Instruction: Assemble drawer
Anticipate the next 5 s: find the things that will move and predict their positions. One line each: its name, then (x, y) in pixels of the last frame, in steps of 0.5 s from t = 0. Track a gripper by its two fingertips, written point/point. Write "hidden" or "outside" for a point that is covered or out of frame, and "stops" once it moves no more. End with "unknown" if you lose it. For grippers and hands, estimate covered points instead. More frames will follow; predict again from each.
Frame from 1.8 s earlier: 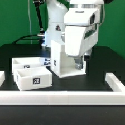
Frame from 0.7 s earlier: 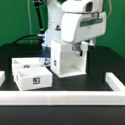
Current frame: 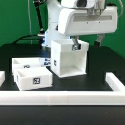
white drawer housing: (69, 58) (69, 58) (69, 58) (69, 58) (69, 58) (69, 58) (69, 58) (69, 58) (71, 61) (75, 64) (78, 67)
gripper: (79, 49)/(95, 47) (79, 43)/(94, 41) (73, 37)/(89, 36) (74, 37)/(89, 36) (75, 40)/(90, 38) (75, 44)/(89, 42) (80, 44)/(84, 43) (81, 44)/(82, 43) (83, 45)/(84, 45) (90, 51)/(91, 51) (95, 55)/(96, 55)

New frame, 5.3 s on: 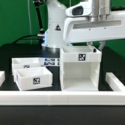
white drawer housing: (80, 69) (81, 68) (84, 67) (87, 67) (92, 68) (97, 70) (102, 71) (103, 71) (103, 71) (101, 71) (95, 71)
gripper: (96, 54)/(97, 54) (98, 55)/(99, 55) (100, 55)/(101, 56) (98, 57)/(99, 57) (101, 59)/(101, 59) (104, 62)/(104, 62) (107, 66)/(108, 66) (108, 67)/(109, 67) (97, 54)/(111, 58) (89, 53)/(108, 55) (81, 51)/(103, 51)

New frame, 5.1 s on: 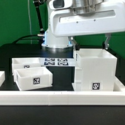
white drawer tray with knob: (33, 78) (33, 78) (33, 78) (33, 78) (33, 78) (33, 78) (33, 78) (33, 78) (33, 78) (32, 78) (36, 76)
gripper: (80, 51)/(103, 51) (67, 42)/(90, 38) (57, 46)/(78, 41) (40, 53)/(60, 49) (37, 58)/(57, 54) (36, 70)/(54, 67) (36, 71)/(54, 67) (35, 77)/(52, 74) (38, 77)/(50, 75) (43, 76)/(45, 76) (44, 76)/(45, 76)

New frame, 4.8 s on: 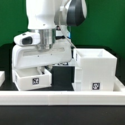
white drawer tray with knob: (32, 78) (41, 72) (45, 71) (52, 74) (54, 75) (55, 77) (56, 79) (58, 82) (60, 84) (62, 84) (65, 84)
gripper: (44, 76)/(45, 76) (49, 70)/(50, 70) (52, 68)/(53, 67) (53, 70)/(53, 69) (52, 71)/(52, 71) (52, 73)/(52, 72) (53, 75)/(53, 75) (53, 77)/(54, 77) (55, 79)/(55, 79) (55, 80)/(55, 79) (58, 80)/(58, 80)

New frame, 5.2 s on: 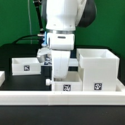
white drawer housing: (97, 71) (99, 71) (100, 71) stops
white drawer tray with knob: (66, 84) (69, 84) (70, 84) (70, 84) (71, 84) (73, 85) stops
gripper: (58, 81)/(58, 80) (61, 81)/(61, 80) (62, 81)/(62, 80) (62, 81)/(62, 80) (63, 81)/(63, 81) stops

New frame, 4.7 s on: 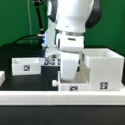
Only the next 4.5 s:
white drawer tray with knob: (72, 85) (72, 85) (71, 85) (72, 85) (72, 85) (75, 85) stops
gripper: (64, 81)/(64, 80) (64, 81)/(64, 80) (63, 81)/(62, 80) (63, 81)/(63, 81) (63, 82)/(63, 81) (67, 82)/(67, 81) (66, 82)/(66, 81) (69, 82)/(67, 77) (69, 72)/(66, 66) (57, 67)/(54, 60)

